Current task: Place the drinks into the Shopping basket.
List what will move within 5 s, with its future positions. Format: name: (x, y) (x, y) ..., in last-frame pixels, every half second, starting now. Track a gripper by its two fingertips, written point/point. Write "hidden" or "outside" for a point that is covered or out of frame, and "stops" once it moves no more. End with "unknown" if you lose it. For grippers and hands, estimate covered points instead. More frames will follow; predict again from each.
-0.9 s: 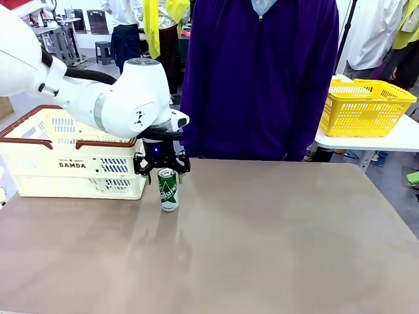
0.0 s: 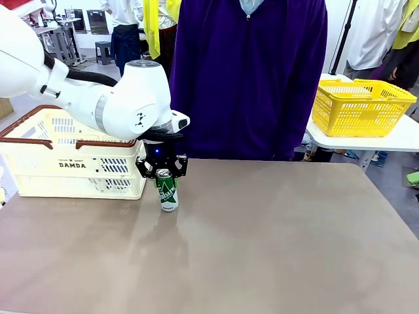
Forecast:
green and white soda can: (168, 190) (172, 163) (145, 171) (153, 168) (107, 132) (43, 95) (48, 102) (53, 110) (59, 123) (64, 146) (72, 166)
robot's left gripper: (176, 185)/(158, 185) (181, 156)/(161, 158) (156, 164)/(132, 165) (164, 161)/(141, 162) (121, 128)/(97, 130) (51, 84)/(28, 91) (37, 84)/(17, 93) (52, 89)/(32, 96) (65, 120)/(47, 123) (73, 150)/(54, 151) (77, 147)/(51, 148)

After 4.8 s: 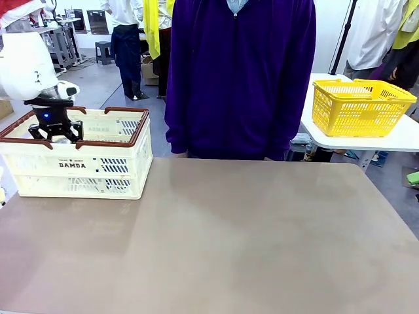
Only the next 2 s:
green and white soda can: (67, 159) (80, 176) (86, 181) stops
robot's left gripper: (75, 151)/(54, 152) (75, 135)/(44, 137) (68, 100)/(34, 112) (21, 104)/(6, 135) (7, 113)/(4, 148)

